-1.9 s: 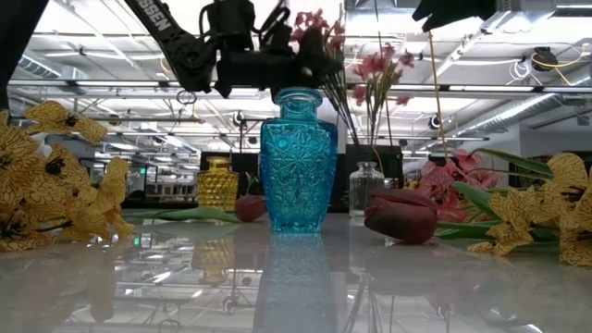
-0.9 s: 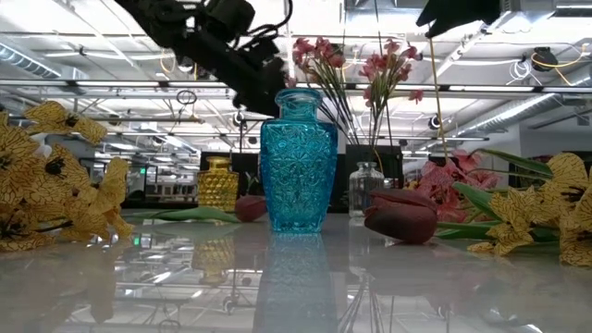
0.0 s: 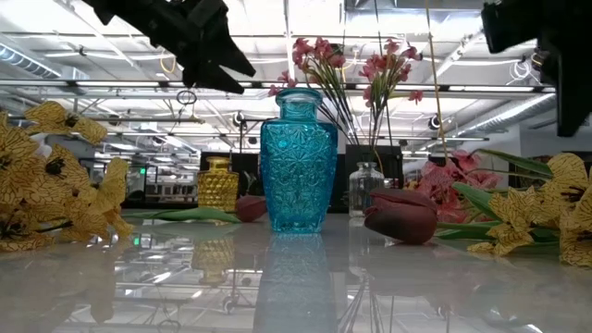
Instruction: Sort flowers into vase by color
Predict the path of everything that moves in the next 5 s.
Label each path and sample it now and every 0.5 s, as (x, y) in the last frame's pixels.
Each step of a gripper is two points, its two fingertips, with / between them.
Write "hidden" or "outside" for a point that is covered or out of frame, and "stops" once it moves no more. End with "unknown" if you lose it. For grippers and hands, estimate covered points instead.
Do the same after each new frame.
pink flower bunch: (467, 190) (469, 192) (476, 193) (470, 162) (454, 48) (427, 10) (394, 8) (383, 10) (374, 18) (366, 31) (361, 45)
robot's left gripper: (243, 90)/(252, 74) (247, 86)/(256, 69) (247, 85)/(255, 67) (247, 85)/(256, 67) (250, 80)/(259, 61) (266, 73)/(276, 50) (273, 82)/(283, 60) (273, 81)/(283, 60) (274, 80)/(284, 58) (275, 80)/(285, 58) (277, 84)/(287, 63)
robot's right gripper: (569, 126)/(566, 136) (554, 174)/(554, 171) (563, 220)/(566, 211) (528, 187)/(529, 187) (437, 32)/(437, 32) outside outside outside outside (361, 19)/(361, 19) (349, 32)/(350, 32)

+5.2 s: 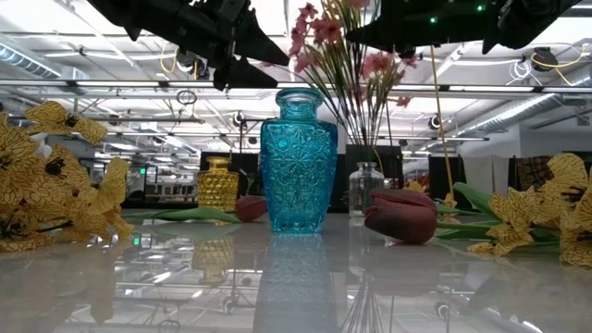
pink flower bunch: (353, 89) (361, 91) (366, 93) (369, 93) stops
pink flower bunch: (360, 50) (357, 67) (359, 73) stops
red tulip: (442, 210) (442, 210) (442, 210) (442, 210) (442, 210) (442, 210) (442, 210) (442, 210) (444, 209) (453, 200) (454, 194)
robot's right gripper: (349, 37)/(349, 37) (352, 57)/(352, 57) (355, 60)/(363, 62) (378, 69)/(388, 73) (407, 70)/(419, 82) (443, 132)/(465, 139) (448, 184)/(465, 186) (458, 213)/(470, 211) (476, 219)/(477, 219) (521, 206)/(521, 206) (538, 190)/(538, 191)

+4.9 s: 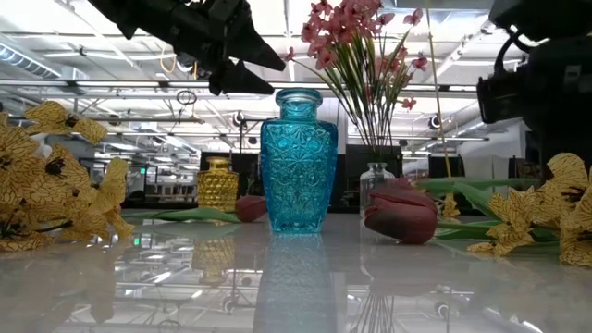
pink flower bunch: (374, 93) (374, 93) (374, 93) (374, 93) (374, 93) (374, 93) (374, 93) (378, 94) (385, 94) (409, 94) (408, 94)
small yellow flower bunch: (438, 201) (438, 201) (438, 201) (438, 201) (438, 201) (444, 187) (462, 117) hidden hidden hidden hidden
red tulip: (453, 189) (457, 214) stops
robot's left gripper: (273, 91)/(282, 69) (274, 89)/(283, 65) (275, 88)/(283, 65) (274, 89)/(282, 66) (275, 87)/(282, 64) (275, 87)/(282, 64) (275, 87)/(282, 64) (275, 86)/(282, 62) (278, 79)/(285, 52) stops
robot's right gripper: (545, 189)/(545, 189) (544, 209)/(545, 217) (444, 189)/(463, 194) (423, 198)/(445, 201) (425, 215)/(440, 217) (441, 207)/(442, 207) (455, 134)/(455, 134) (466, 48)/(466, 48) outside outside outside

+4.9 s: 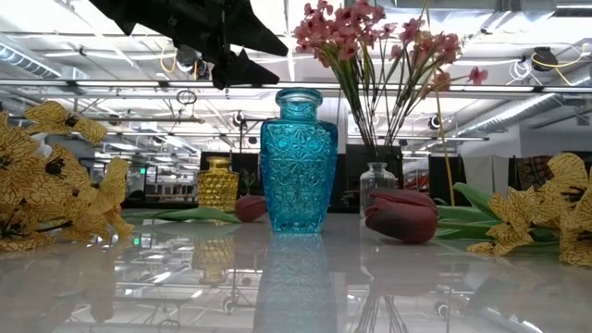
robot's left gripper: (278, 80)/(284, 53) (278, 80)/(284, 53) (278, 80)/(284, 53) (279, 76)/(286, 49) (279, 77)/(286, 49) (286, 55)/(292, 22) outside outside outside outside outside

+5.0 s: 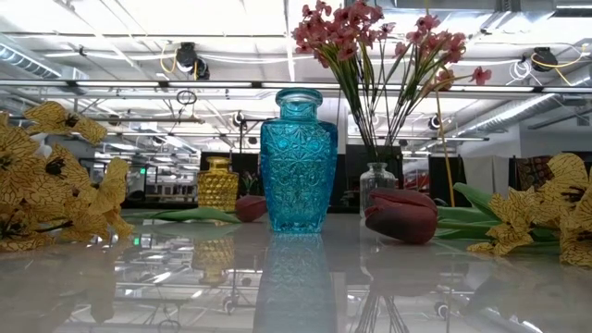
small yellow flower bunch: hidden (222, 9) (215, 41) (207, 72) (215, 102) (219, 121) (217, 123) stops
robot's left gripper: outside outside (215, 51)/(216, 50) (212, 83)/(213, 82) (218, 104)/(220, 101) (212, 120)/(223, 113) (190, 116)/(201, 107) (167, 86)/(159, 56) (148, 67)/(120, 30) (122, 73)/(75, 26) (72, 98)/outside

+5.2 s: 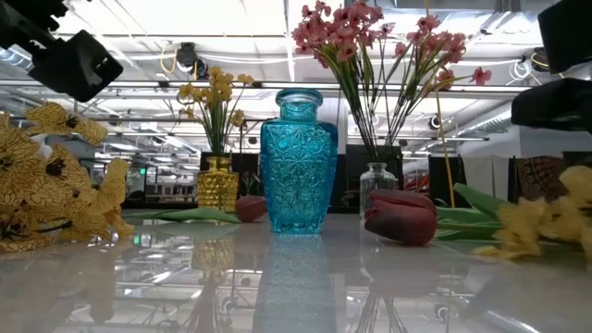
veined yellow flower bunch: (554, 219) (544, 88) (574, 2) hidden (264, 5) (263, 5) (264, 5) (259, 6) (244, 12) (236, 23) (240, 51)
robot's left gripper: (77, 93)/outside (139, 46)/outside (169, 10)/outside outside outside outside outside outside outside (244, 29)/(245, 28) (254, 64)/(255, 63)

